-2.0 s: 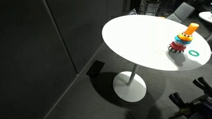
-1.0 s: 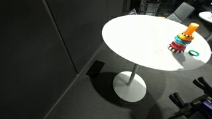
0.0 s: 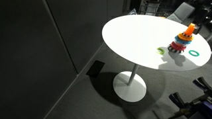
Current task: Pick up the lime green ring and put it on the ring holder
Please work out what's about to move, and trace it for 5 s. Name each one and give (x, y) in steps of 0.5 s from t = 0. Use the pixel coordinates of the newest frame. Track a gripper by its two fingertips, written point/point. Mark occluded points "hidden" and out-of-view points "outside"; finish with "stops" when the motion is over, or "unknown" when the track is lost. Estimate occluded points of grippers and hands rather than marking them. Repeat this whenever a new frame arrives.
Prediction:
gripper: outside/(195, 34) (194, 33)/(178, 35) (185, 33)/(170, 35) (185, 33)/(170, 35) (182, 38)/(167, 39) (176, 43)/(162, 44) (171, 46)/(159, 47) (169, 48)/(157, 48) (167, 49)/(155, 49) (166, 49)/(154, 50) (165, 50)/(153, 50)

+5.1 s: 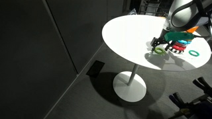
lime green ring: (159, 51) (159, 48) (161, 42) (167, 32) (173, 21) (185, 19) (194, 21) (199, 24) (201, 24) (199, 24) (198, 23)
gripper: (165, 50)/(153, 50) (163, 50)/(154, 50) (165, 43)/(155, 42) (169, 33)/(159, 33) (177, 22)/(166, 22) (190, 17)/(178, 17) (200, 22)/(187, 21) (205, 25)/(192, 25) (206, 24)/(193, 24) (205, 23)/(192, 22) (203, 24)/(190, 23)

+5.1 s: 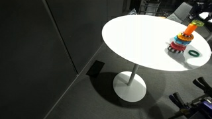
lime green ring: (198, 23) (196, 24) (194, 24) (191, 29) (187, 34) stops
gripper: (202, 24)/(190, 23) (201, 25)/(188, 23) (199, 25)/(187, 24) (198, 27)/(184, 26) (201, 28)/(185, 27) (204, 30)/(189, 29) (208, 34)/(194, 34) (211, 42)/(198, 43) outside/(199, 48) (208, 50)/(196, 52) (207, 50)/(196, 52)

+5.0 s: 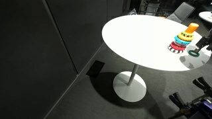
dark green ring: (194, 53) (194, 53) (194, 53) (194, 53) (194, 53) (194, 53) (194, 52) (196, 47) (202, 38) (207, 29) (208, 22)
gripper: (207, 50)/(196, 52) (205, 51)/(194, 52) (201, 49)/(190, 51) (198, 51)/(188, 53) (197, 52)/(187, 54) (197, 53)/(187, 55) (195, 52)/(188, 53) (198, 47)/(190, 48) (204, 39)/(196, 39) (209, 29)/(200, 30) (209, 21)/(201, 21)

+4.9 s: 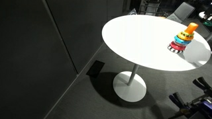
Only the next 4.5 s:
dark green ring: (209, 23) (205, 19) (197, 20) (195, 23) (197, 25) (196, 26) (196, 26) (189, 31) stops
gripper: (210, 23)/(201, 23) (206, 18)/(197, 17) (199, 20)/(191, 20) (196, 23)/(188, 23) (199, 24)/(189, 24) (200, 24)/(190, 25) (199, 26)/(190, 27) (203, 26)/(190, 27) (211, 28)/(198, 30) outside/(210, 24)

